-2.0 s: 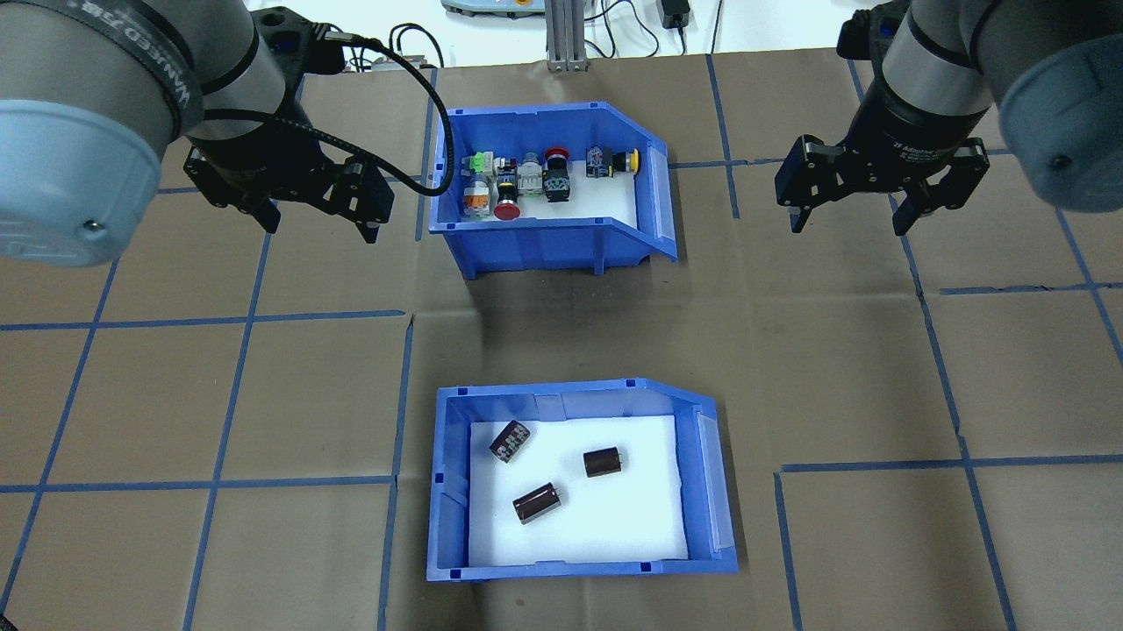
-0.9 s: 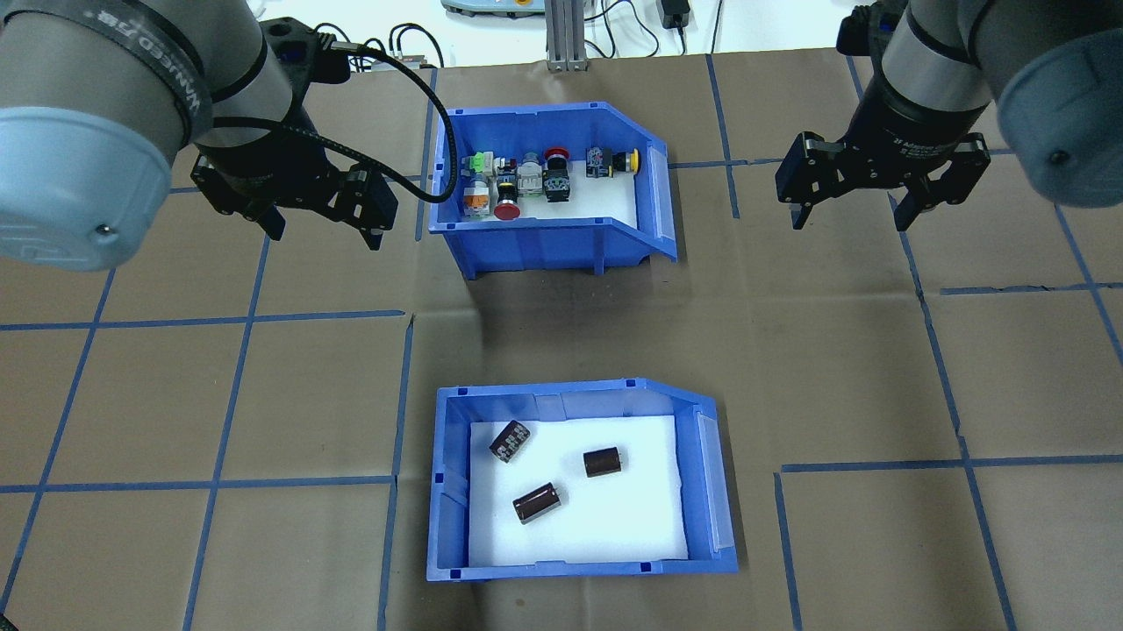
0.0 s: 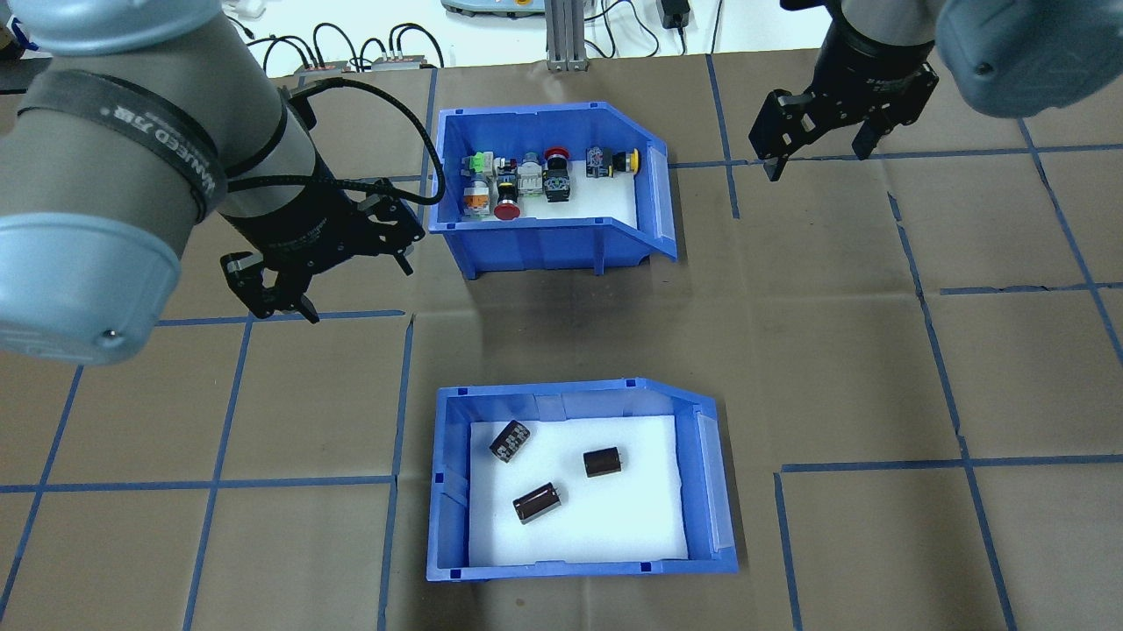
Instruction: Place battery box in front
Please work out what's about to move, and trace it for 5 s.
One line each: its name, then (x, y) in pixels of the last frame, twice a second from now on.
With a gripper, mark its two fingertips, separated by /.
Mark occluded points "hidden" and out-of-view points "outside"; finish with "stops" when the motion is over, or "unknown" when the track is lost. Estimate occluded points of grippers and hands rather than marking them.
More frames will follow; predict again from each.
blue bin with black batteries: (579, 480) (579, 480) (579, 480) (579, 480) (579, 480) (579, 480) (579, 480) (579, 480) (567, 468) (548, 451) (515, 422)
robot's left gripper: (318, 311)/(403, 270) (371, 416)/(444, 352) (447, 547)/(491, 457) outside/(495, 534) (519, 623)/(529, 529) outside/(541, 541) (538, 614)/(542, 560) (547, 588)/(547, 588) (538, 563)/(538, 563) (486, 524)/(486, 524) (466, 497)/(466, 497)
robot's right gripper: (774, 176)/(856, 158) (717, 144)/(782, 111) (644, 135)/(684, 85) (583, 177)/(599, 119) (532, 247)/(532, 191) (519, 288)/(516, 234) (529, 281)/(525, 226) (540, 266)/(538, 211) (542, 255)/(540, 199) (548, 236)/(548, 228) (547, 217)/(547, 215)

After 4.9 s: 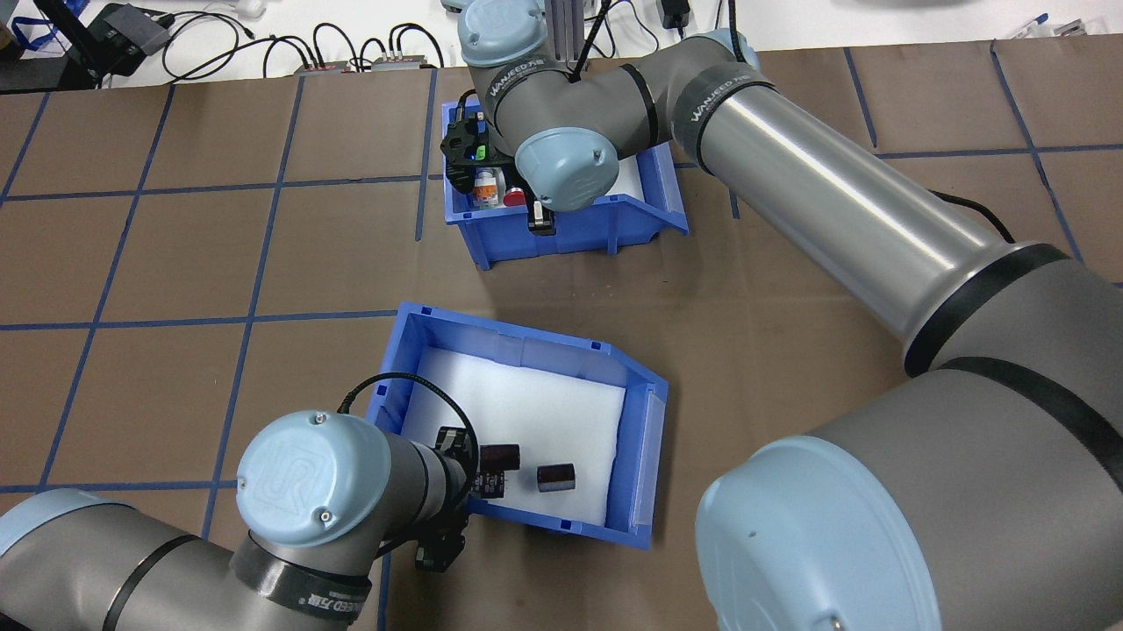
blue bin with black batteries: (518, 426) (504, 408) (484, 378) (443, 320) (445, 234) (499, 179) (562, 169) (592, 171) (598, 185) stops
blue bin with coloured push buttons: (563, 175) (572, 154) (663, 112) (778, 98) (858, 151) (901, 214) (911, 256) (900, 294) (874, 356) (815, 379) (758, 387)
robot's left gripper: (469, 503)/(469, 503) (452, 481)/(452, 481) (428, 449)/(428, 449) (383, 380)/(383, 380) (389, 290)/(389, 290) (460, 233)/(460, 233) (538, 213)/(538, 213) (569, 226)/(569, 214) (572, 250)/(572, 195) (554, 243)/(558, 185) (453, 239)/(497, 181)
robot's right gripper: (549, 222)/(548, 220) (565, 178)/(565, 176) (666, 132)/(666, 130) (791, 128)/(791, 126) (873, 178)/(872, 176) (908, 251)/(907, 248) (926, 297)/(925, 294) (916, 358)/(915, 354) (896, 417)/(895, 414) (834, 443)/(833, 439) (750, 465)/(750, 461)

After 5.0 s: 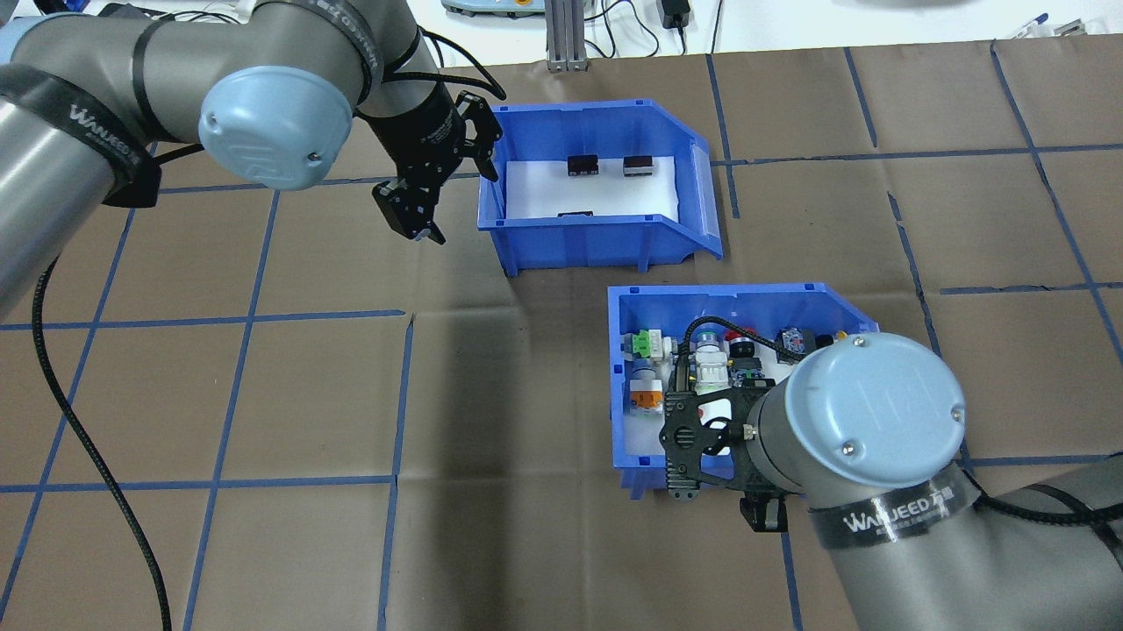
blue bin with coloured push buttons: (753, 387) (703, 389) (676, 398) (658, 404) (652, 412) stops
robot's left gripper: (443, 240)/(491, 184) (336, 231)/(419, 209) (272, 203)/(360, 208) (268, 203)/(355, 212) (277, 199)/(361, 207) (280, 196)/(364, 203) stops
robot's right gripper: (744, 465)/(744, 461) (686, 468)/(686, 464) (655, 478)/(655, 474) (639, 486)/(639, 472) (633, 531)/(630, 448) (624, 502)/(622, 417) (663, 416)/(674, 332) (734, 321)/(773, 245) (732, 269)/(804, 224) (753, 234)/(839, 220) (767, 191)/(858, 197)

